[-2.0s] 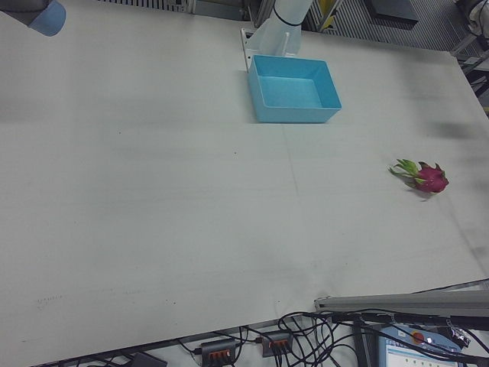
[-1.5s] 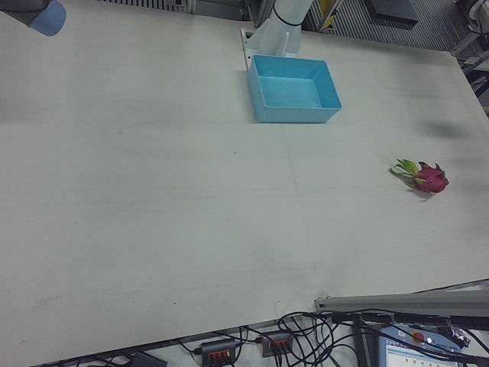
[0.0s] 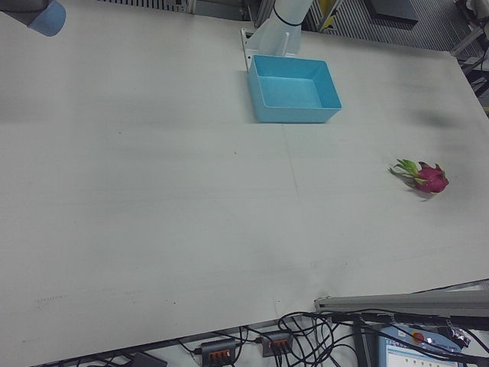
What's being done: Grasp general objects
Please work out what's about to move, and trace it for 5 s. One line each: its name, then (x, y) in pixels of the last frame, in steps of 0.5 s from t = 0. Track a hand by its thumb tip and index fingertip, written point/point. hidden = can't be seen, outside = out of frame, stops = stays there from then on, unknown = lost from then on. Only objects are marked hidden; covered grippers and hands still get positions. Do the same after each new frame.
dragon fruit: (424, 177) (424, 177) (424, 177) (424, 177) (425, 177) (426, 178) (427, 179) (429, 181) (431, 182) (433, 184) (436, 184)
five-fingered robot hand: outside outside (473, 132)/(482, 151) (458, 138)/(457, 157) (445, 144)/(440, 165) (436, 152)/(430, 178) (427, 161)/(421, 190) (423, 165)/(418, 198) (421, 168)/(420, 202) (420, 170)/(421, 206) (420, 171)/(424, 198)

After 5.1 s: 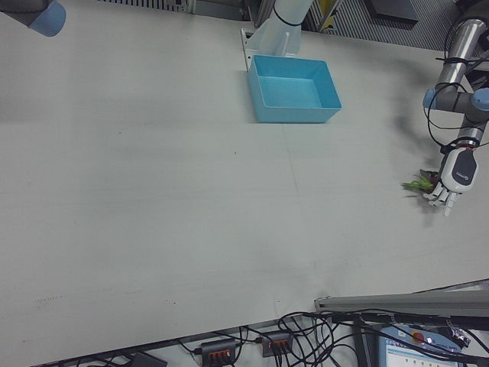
dragon fruit: (436, 184) (444, 183) (451, 179) (448, 178) (446, 178) stops
five-fingered robot hand: (420, 171)/(424, 196) (420, 171)/(434, 192) (425, 165)/(442, 187) (433, 161)/(451, 180) (441, 156)/(459, 172) (445, 159)/(465, 183) (447, 166)/(471, 200) (446, 167)/(463, 201) (445, 167)/(454, 200) (442, 166)/(448, 200) (439, 165)/(444, 201)

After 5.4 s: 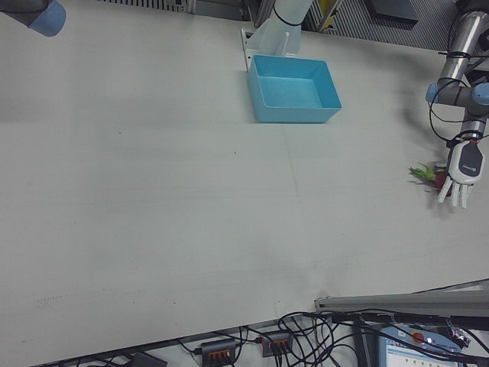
dragon fruit: (442, 179) (443, 179) (444, 180) (464, 169) (487, 155) hidden (455, 128) (427, 111) (384, 86) (349, 66) (322, 57)
five-fingered robot hand: (436, 164)/(440, 201) (432, 164)/(439, 197) (429, 164)/(439, 193) (447, 155)/(461, 183) (473, 139)/(487, 169) (476, 121)/(481, 155) (451, 106)/(454, 141) (421, 85)/(414, 118) (387, 62)/(369, 92) (358, 45)/(334, 71) (337, 34)/(309, 59)

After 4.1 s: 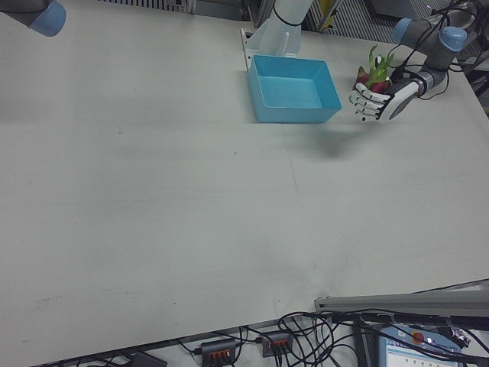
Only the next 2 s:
dragon fruit: (373, 80) (341, 61) (318, 61) (301, 72) (287, 82)
five-fingered robot hand: (378, 57)/(357, 85) (351, 41)/(326, 66) (335, 34)/(306, 59) (328, 34)/(296, 61) (322, 34)/(288, 62)

